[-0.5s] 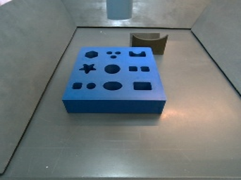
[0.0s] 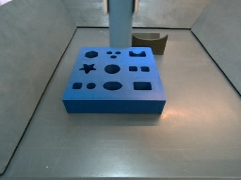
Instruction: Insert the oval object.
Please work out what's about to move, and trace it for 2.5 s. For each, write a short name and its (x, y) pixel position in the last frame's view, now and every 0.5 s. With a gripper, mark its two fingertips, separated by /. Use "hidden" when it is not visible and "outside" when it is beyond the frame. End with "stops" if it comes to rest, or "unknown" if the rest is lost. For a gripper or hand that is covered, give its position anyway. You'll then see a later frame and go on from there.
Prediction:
light blue oval peg: (121, 23) (116, 46) (113, 61) (112, 67) (112, 73) (112, 80)
gripper: (130, 13)/(109, 13) (124, 42)/(106, 42) (122, 58)/(105, 58) (120, 65)/(102, 64) (121, 68)/(104, 67) (120, 82)/(104, 81)

